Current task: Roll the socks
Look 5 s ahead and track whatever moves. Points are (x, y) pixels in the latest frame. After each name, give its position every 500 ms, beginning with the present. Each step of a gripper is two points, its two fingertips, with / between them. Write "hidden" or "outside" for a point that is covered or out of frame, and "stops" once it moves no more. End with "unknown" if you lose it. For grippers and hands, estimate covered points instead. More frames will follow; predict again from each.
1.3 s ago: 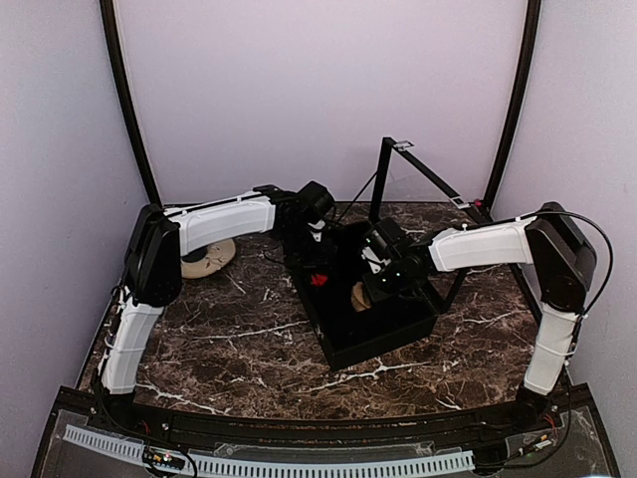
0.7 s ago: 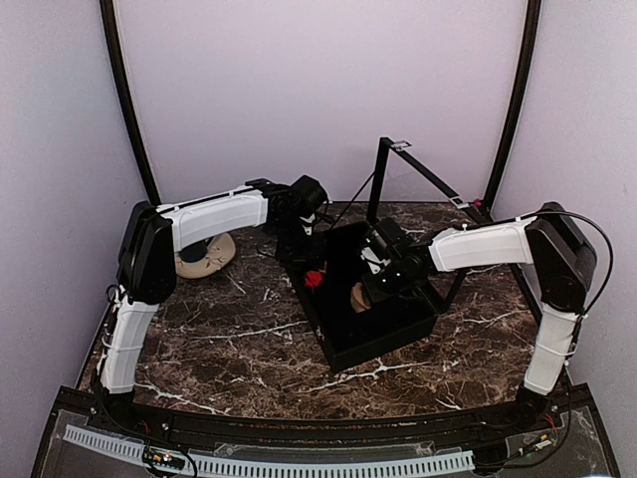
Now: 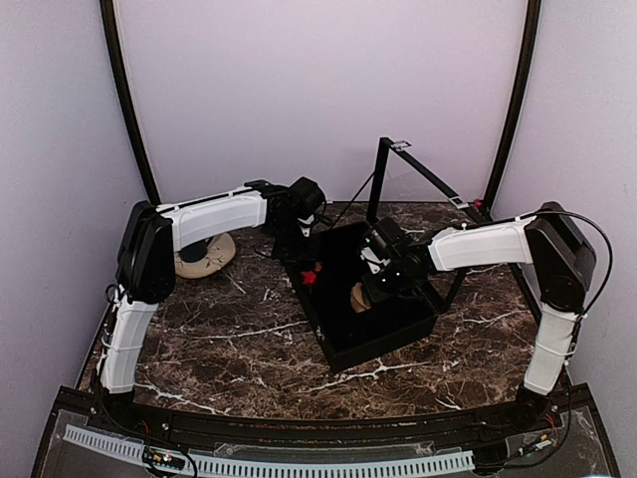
robot's left gripper: (298, 269)/(310, 270) (303, 277)/(316, 280) (305, 280)/(318, 284) (311, 286)/(324, 290) (308, 283)/(325, 288) (303, 268)/(322, 273) (297, 239)/(318, 243) (269, 233)/(292, 237) (261, 235)/(285, 240) (251, 238)/(274, 242) (229, 223)/(263, 228)
robot's right gripper: (372, 292)/(373, 292) (372, 293)/(373, 292) (372, 293)/(373, 292) (372, 293)/(373, 292) (372, 293)/(375, 292) (371, 287)/(381, 282) (366, 268)/(379, 262) (360, 261)/(378, 253) (348, 276)/(387, 259) (338, 286)/(384, 267) (366, 206)/(420, 193)

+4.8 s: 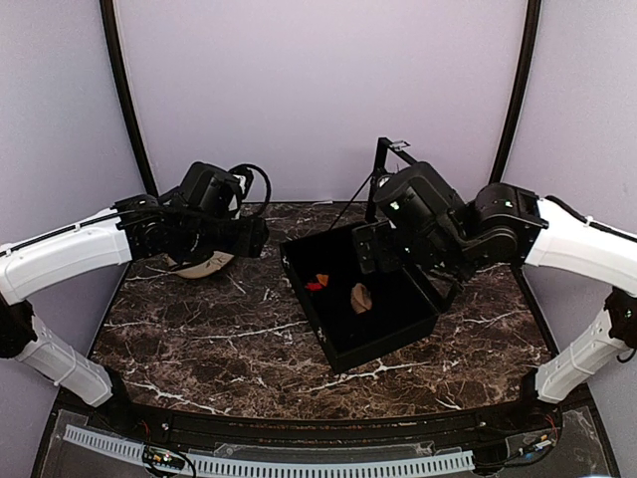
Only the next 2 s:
robot's left gripper: (236, 227)/(267, 233) (210, 211)/(248, 215) (193, 200)/(231, 202) (189, 213)/(226, 216) (192, 223)/(228, 228)
robot's right gripper: (355, 242)/(406, 226) (413, 142)/(466, 141) (482, 135)/(524, 143) (503, 202)/(538, 212) (497, 235)/(531, 246)

